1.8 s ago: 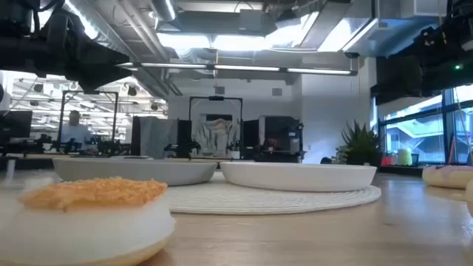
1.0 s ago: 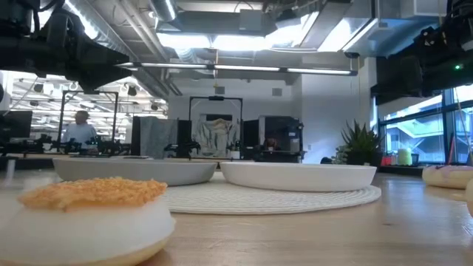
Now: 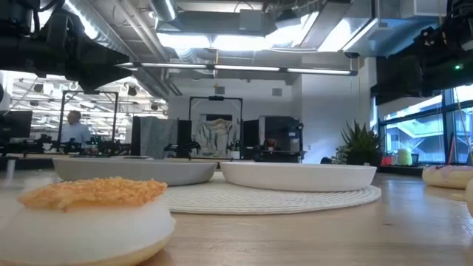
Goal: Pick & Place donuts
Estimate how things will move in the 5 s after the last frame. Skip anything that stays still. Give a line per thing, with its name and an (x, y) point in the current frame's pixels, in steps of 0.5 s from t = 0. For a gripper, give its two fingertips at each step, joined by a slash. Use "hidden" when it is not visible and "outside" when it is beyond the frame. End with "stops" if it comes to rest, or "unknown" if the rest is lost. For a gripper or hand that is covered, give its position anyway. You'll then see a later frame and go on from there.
chocolate sprinkled donut: (131, 164) (131, 164) (131, 164) (131, 164) (131, 164) (131, 164) (131, 164) (131, 164) (131, 164) (132, 162) (141, 153)
robot's left gripper: (132, 73)/(129, 62) (132, 73)/(129, 62) (132, 73)/(129, 62) (132, 73)/(129, 62) (132, 73)/(129, 62) (132, 74)/(128, 59) (133, 87)/(138, 73) (136, 122)/(146, 118) (125, 153)/(138, 154) (116, 167)/(128, 168) (126, 161)/(130, 161)
robot's right gripper: (370, 91)/(377, 93) (370, 91)/(377, 93) (367, 81)/(368, 93) (380, 70)/(371, 85) (380, 70)/(371, 85) (380, 69)/(372, 86) (374, 74)/(369, 88) stops

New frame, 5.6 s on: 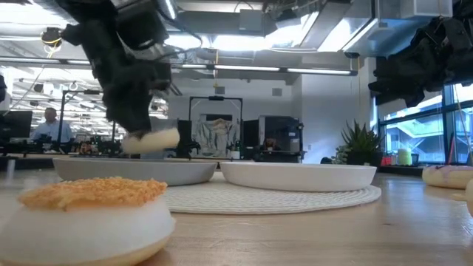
chocolate sprinkled donut: (151, 141) (147, 152) (145, 160) stops
robot's left gripper: (149, 147)/(150, 146) (142, 167)/(144, 166) (144, 166)/(147, 165) (145, 141)/(150, 136) (97, 106)/(103, 95) outside outside outside outside outside outside

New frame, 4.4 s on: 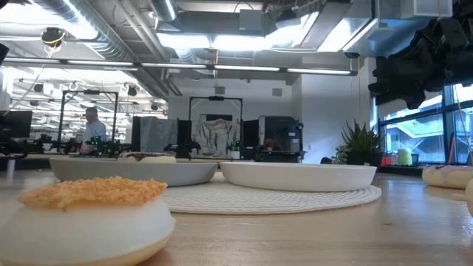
light blue frosted donut: hidden hidden hidden hidden (108, 140) (111, 145) (116, 153) (121, 161) stops
robot's left gripper: outside outside outside outside (110, 126)/(110, 126) (129, 147)/(129, 147) (128, 160)/(128, 160) (129, 160)/(129, 160) (142, 123)/(141, 120) (194, 70)/(194, 66) (187, 36)/(185, 25)
robot's right gripper: (372, 75)/(368, 89) (372, 75)/(368, 89) (372, 75)/(368, 89) (372, 76)/(368, 89) (372, 76)/(368, 89) (372, 76)/(368, 88) (372, 76)/(368, 89) (372, 76)/(368, 88) (372, 71)/(368, 85) (359, 78)/(362, 90) (348, 115)/(359, 121)

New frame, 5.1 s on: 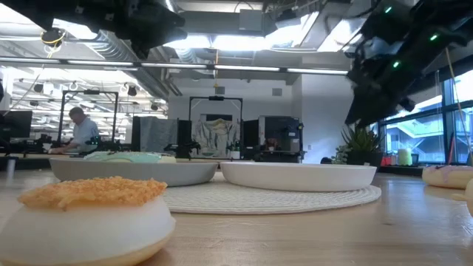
small brown-topped donut: hidden hidden hidden hidden hidden (293, 119) (290, 138) (287, 157) (285, 166) stops
robot's left gripper: (187, 36)/(185, 25) (186, 40)/(184, 30) (186, 41)/(184, 31) (186, 41)/(184, 31) (185, 43)/(183, 34) (185, 43)/(183, 34) (185, 44)/(183, 34) (184, 46)/(182, 36) stops
robot's right gripper: (345, 126)/(356, 129) (338, 156)/(350, 158) (343, 172)/(356, 172) (344, 174)/(349, 173) (322, 154)/(323, 155) (292, 119)/(293, 121) (288, 116)/(289, 118) (276, 156)/(277, 156) (285, 165)/(287, 165) (286, 166)/(288, 166) (284, 161)/(289, 161)

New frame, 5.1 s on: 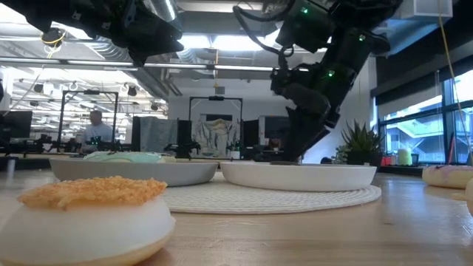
small white donut with dark sprinkles: hidden hidden hidden hidden hidden hidden hidden hidden (287, 143) (292, 157) (297, 169)
robot's right gripper: (285, 159)/(290, 159) (287, 138)/(292, 140) (268, 121)/(274, 124) (261, 153)/(267, 155) (257, 167)/(264, 167) (261, 171)/(269, 170) (264, 171)/(266, 170) (270, 151)/(271, 151) (285, 141)/(286, 141) (298, 159)/(299, 159) (295, 166)/(296, 165)

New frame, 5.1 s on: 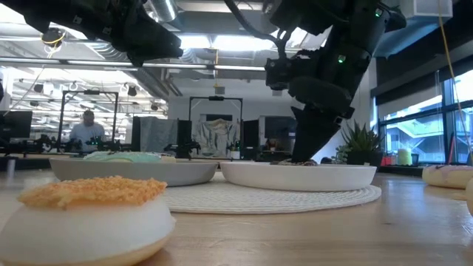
purple frosted donut: (452, 177) (452, 177) (452, 177) (452, 177) (452, 177) (452, 177) (452, 177) (452, 177) (453, 177) (439, 166) (369, 121)
robot's right gripper: (296, 167)/(297, 166) (303, 164)/(306, 162) (369, 130)/(368, 131) (442, 146)/(450, 147) (440, 154)/(458, 156) (439, 148)/(458, 147) (465, 171)/outside (470, 179)/outside (472, 180)/outside (472, 165)/outside (338, 103)/(339, 103)

